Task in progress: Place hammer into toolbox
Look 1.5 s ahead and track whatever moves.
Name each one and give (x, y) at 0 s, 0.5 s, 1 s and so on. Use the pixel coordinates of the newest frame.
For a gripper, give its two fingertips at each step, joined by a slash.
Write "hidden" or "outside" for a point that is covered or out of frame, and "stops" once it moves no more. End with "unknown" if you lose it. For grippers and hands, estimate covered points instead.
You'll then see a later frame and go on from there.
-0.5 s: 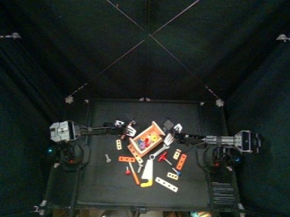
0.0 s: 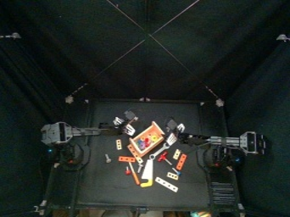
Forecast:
left gripper: (132, 135)/(119, 124) (137, 140)/(128, 127) (144, 143)/(136, 130) (146, 145)/(138, 131)

